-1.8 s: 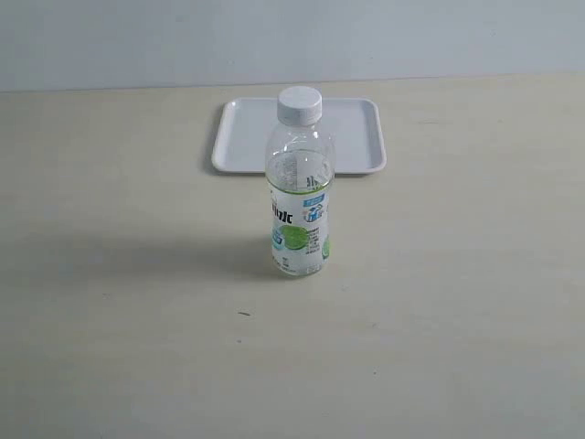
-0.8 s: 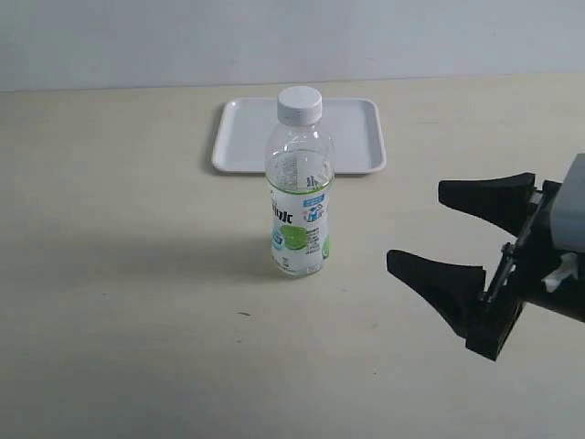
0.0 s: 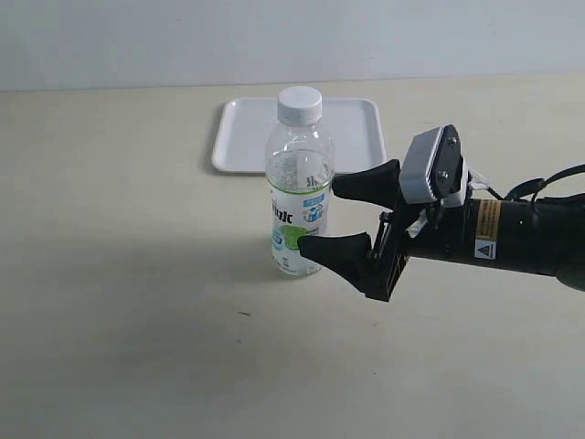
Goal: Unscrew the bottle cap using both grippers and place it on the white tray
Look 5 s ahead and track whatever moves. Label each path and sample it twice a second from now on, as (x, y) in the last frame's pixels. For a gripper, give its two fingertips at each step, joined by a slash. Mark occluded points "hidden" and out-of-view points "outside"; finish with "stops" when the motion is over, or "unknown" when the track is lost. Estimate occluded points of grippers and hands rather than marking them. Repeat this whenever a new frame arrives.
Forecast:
clear plastic bottle with lime label: (300, 194) (300, 194) (300, 194) (300, 194) (299, 196) (295, 205) (313, 202) (331, 200) (331, 225) (325, 250) (325, 246)
white bottle cap: (300, 105) (300, 105) (300, 105) (300, 105) (299, 106) (295, 112) (291, 109) (286, 107) (287, 150) (284, 186) (285, 181)
robot's right gripper: (299, 243)/(330, 188) (299, 241)/(330, 187) (300, 237)/(332, 184) (294, 229)/(326, 181) (264, 248)/(289, 199) (262, 240)/(278, 206) (256, 226)/(268, 188) (308, 239)/(323, 199) (310, 265)/(320, 214) (305, 293)/(310, 239) (304, 287)/(310, 235)

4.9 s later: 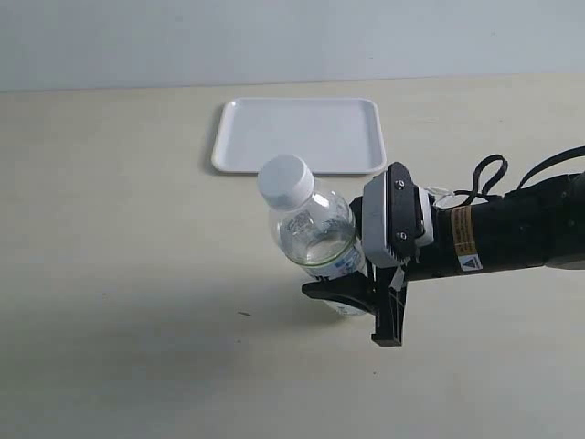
clear plastic bottle with lime label: (325, 246) (325, 245) (325, 243) (323, 234) (322, 233) stops
white bottle cap: (285, 181) (285, 180) (285, 178) (284, 159) (282, 158) (282, 159) (282, 158) (282, 158) (281, 158) stops
robot's left gripper: outside (105, 98)/(127, 114) (213, 135)/(259, 166) (235, 104)/(283, 134) (251, 132)/(292, 167) (261, 136)/(300, 167) (257, 139)/(293, 172) (259, 143)/(295, 176) (270, 145)/(299, 170) (271, 148)/(298, 167) (266, 153)/(307, 153)
robot's right gripper: (304, 288)/(310, 236) (307, 287)/(313, 235) (307, 285)/(314, 233) (305, 279)/(314, 233) (305, 281)/(314, 234) (305, 282)/(314, 235) (305, 282)/(314, 235) (305, 282)/(314, 235) (305, 281)/(314, 234) (305, 281)/(314, 234) (306, 277)/(315, 230)

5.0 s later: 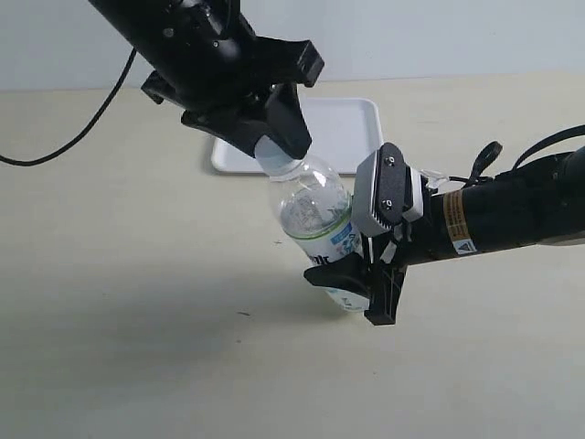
clear plastic bottle with lime label: (322, 230) (322, 216) (322, 225) stops
white bottle cap: (280, 154) (293, 130) (289, 142) (286, 151) (287, 152) (287, 152) (288, 151) (288, 153) (287, 151) (286, 152) (282, 152)
robot's left gripper: (266, 153)/(307, 153) (272, 136)/(320, 111) (268, 142)/(318, 122) (235, 114)/(306, 130) (258, 104)/(307, 143) (260, 132)/(292, 168) (273, 132)/(299, 169) (276, 133)/(302, 169) (282, 148)/(300, 174) (276, 152)/(304, 170) (265, 160)/(308, 160)

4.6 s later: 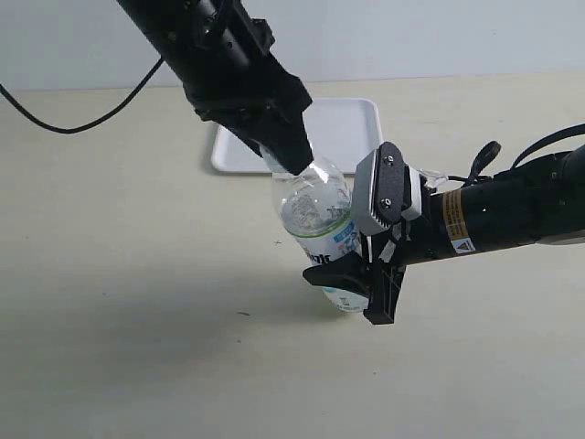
robot's left gripper: (274, 154)/(305, 168) (264, 162)/(309, 158) (264, 162)/(313, 162) (257, 159)/(308, 164) (253, 145)/(304, 151) (253, 147)/(303, 154) (257, 148)/(299, 153) (259, 149)/(299, 152) (256, 156)/(304, 144) (252, 158)/(311, 142) (255, 141)/(309, 161)

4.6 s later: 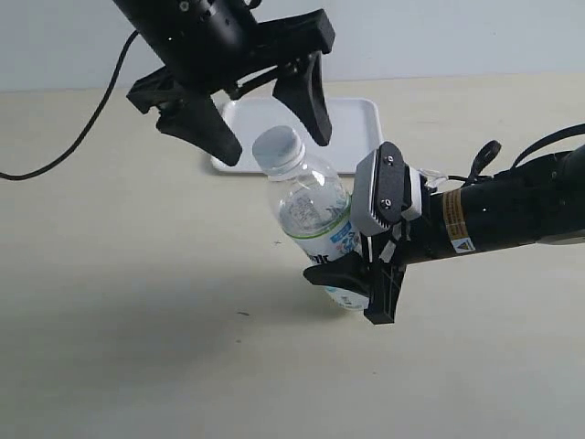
robot's left gripper: (242, 159)/(325, 140) (258, 137)/(306, 166) (273, 126)/(287, 179) (278, 126)/(282, 179) (280, 133)/(283, 168) (268, 142)/(296, 159) (259, 154)/(305, 146) (258, 160)/(307, 139) (234, 160)/(335, 138) (269, 113)/(305, 173) (276, 112)/(292, 184)

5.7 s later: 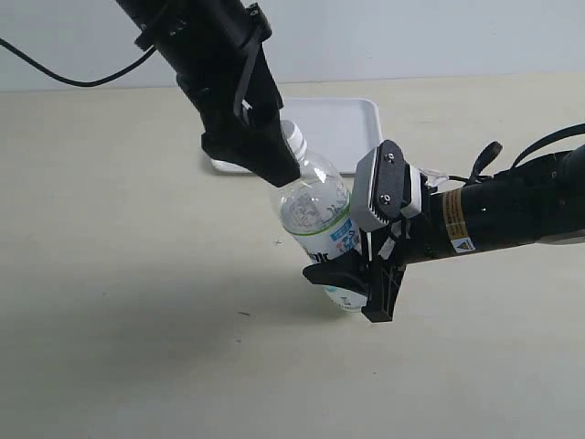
clear plastic bottle with lime label: (321, 228) (321, 227) (321, 227) (321, 227) (321, 226) (321, 226) (321, 226) (324, 214) (336, 180) (360, 168) (347, 182)
white bottle cap: (280, 145) (280, 144) (280, 144) (280, 143) (279, 142) (279, 141) (280, 138) (289, 104) (280, 44) (234, 74) (247, 107)
robot's left gripper: (277, 115)/(290, 179) (280, 123)/(292, 177) (283, 131)/(293, 172) (280, 128)/(291, 171) (277, 135)/(289, 166) (267, 143)/(302, 154) (261, 155)/(308, 139) (277, 131)/(325, 103) (269, 65)/(314, 46) (228, 92)/(260, 85) (239, 114)/(269, 113)
robot's right gripper: (306, 274)/(316, 228) (306, 274)/(316, 228) (306, 273)/(316, 228) (306, 273)/(316, 228) (306, 273)/(317, 228) (306, 273)/(317, 228) (306, 272)/(317, 228) (303, 264)/(316, 221) (305, 230)/(328, 195) (320, 208)/(351, 178) (310, 224)/(336, 187)

